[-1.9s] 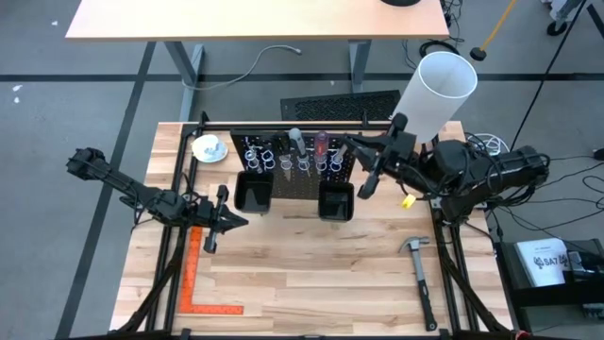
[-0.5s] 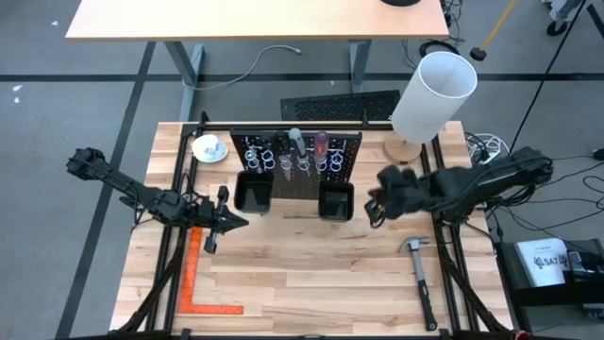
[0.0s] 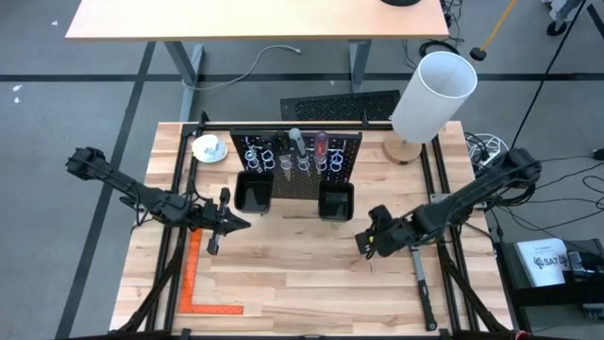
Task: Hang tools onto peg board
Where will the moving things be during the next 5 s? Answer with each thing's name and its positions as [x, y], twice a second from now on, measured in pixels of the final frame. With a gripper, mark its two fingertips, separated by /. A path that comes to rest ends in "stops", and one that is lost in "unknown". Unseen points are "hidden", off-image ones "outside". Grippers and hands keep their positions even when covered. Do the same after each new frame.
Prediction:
robot's right gripper: [360, 238]/[360, 238] [357, 248]/[357, 248] [356, 247]/[359, 247] [353, 255]/[359, 252] [354, 254]/[360, 251] [353, 254]/[359, 252] [357, 250]/[363, 248] [359, 249]/[364, 247] [356, 242]/[361, 239] [351, 243]/[356, 240] [354, 222]/[354, 222]

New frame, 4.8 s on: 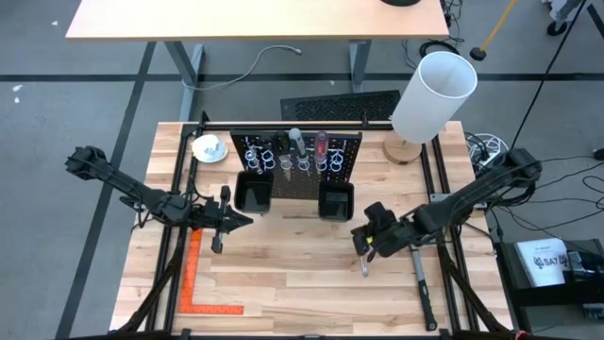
robot's left gripper: [253, 221]/[253, 222] [253, 221]/[253, 222] [235, 234]/[234, 235] [239, 172]/[240, 179] [239, 146]/[247, 158] [244, 145]/[251, 157] [250, 150]/[252, 154] [248, 148]/[248, 149] [248, 147]/[250, 151] [249, 147]/[255, 157] [250, 140]/[257, 149]
robot's right gripper: [352, 232]/[353, 231] [351, 212]/[351, 212] [353, 194]/[353, 194] [354, 187]/[354, 187] stops

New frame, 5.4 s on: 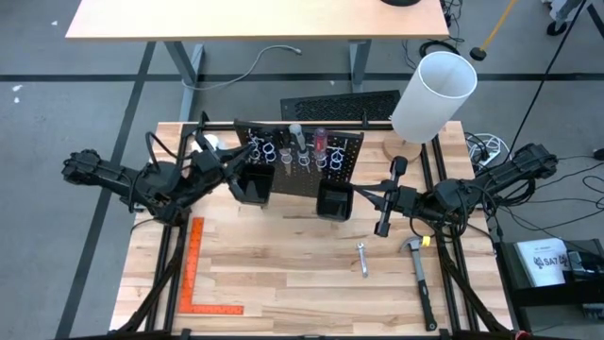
silver wrench: [255, 153] [255, 152] [251, 149] [247, 147] [243, 142] [241, 149] [263, 197] [280, 255] [281, 272] [279, 279] [278, 285]
robot's left gripper: [253, 144]/[255, 146] [252, 143]/[252, 143] [248, 139]/[248, 139] [244, 139]/[244, 139] [239, 134]/[239, 134] [232, 143]/[232, 143] [254, 187]/[254, 187] [284, 248]/[284, 248] [282, 272]/[282, 272] [274, 266]/[274, 266] [275, 271]/[275, 271]

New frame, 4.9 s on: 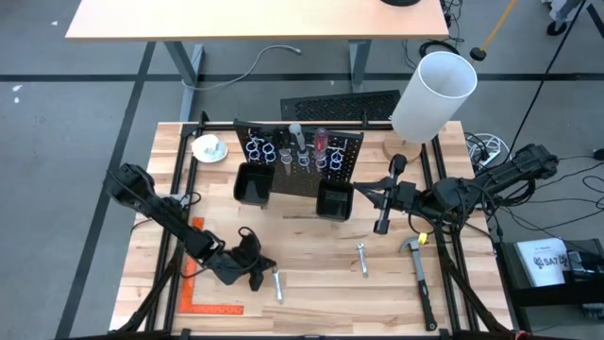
red-handled screwdriver: [320, 147] [320, 147] [320, 147] [320, 147] [320, 147] [320, 147] [320, 147] [320, 147] [318, 145] [316, 140] [313, 137]
robot's left gripper: [276, 263]/[276, 264] [275, 280]/[275, 281] [275, 279]/[275, 280] [276, 269]/[276, 269] [276, 271]/[276, 271] [261, 247]/[261, 248] [242, 189]/[243, 190] stops
robot's right gripper: [353, 184]/[353, 184] [353, 184]/[353, 184] [353, 184]/[353, 184] [353, 184]/[353, 184] [353, 185]/[353, 185] [352, 191]/[353, 182] [329, 188]/[336, 173] [321, 158]/[332, 146] [316, 147]/[333, 132] [310, 145]/[326, 129] [308, 136]/[321, 124]

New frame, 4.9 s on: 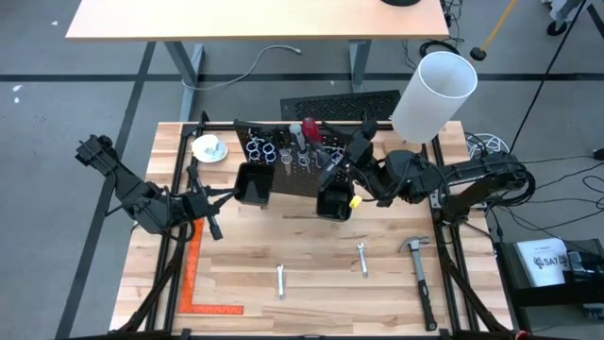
red-handled screwdriver: [313, 137] [313, 138] [313, 138] [314, 140] [316, 140] [319, 138] [321, 138] [315, 176] [318, 228] [329, 252] hidden
robot's right gripper: [308, 137]/[321, 123] [306, 144]/[315, 134] [307, 139]/[314, 132] [308, 144]/[314, 136] [311, 143]/[317, 135] [315, 137]/[322, 128] [317, 139]/[324, 129] [311, 179]/[315, 167] [309, 237]/[309, 226] [331, 255]/[333, 247] [332, 262]/[334, 255]

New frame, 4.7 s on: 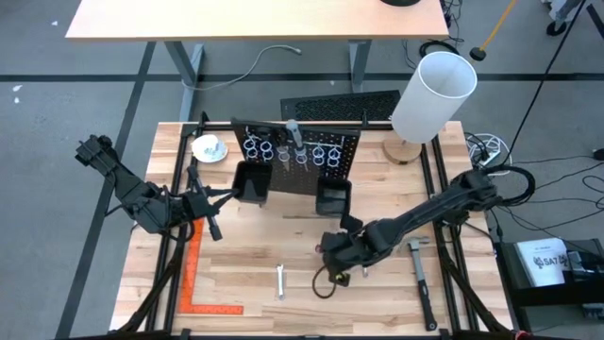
red-handled screwdriver: [332, 257] hidden hidden hidden [340, 270] stops
robot's right gripper: [330, 256]/[332, 249] [331, 265]/[333, 257] [329, 268]/[331, 257] [325, 275]/[326, 263] [322, 273]/[321, 261] [296, 225]/[296, 213] [286, 155]/[293, 144] [292, 132]/[302, 122] [289, 131]/[306, 117] [287, 128]/[295, 120] [289, 123]/[298, 115]

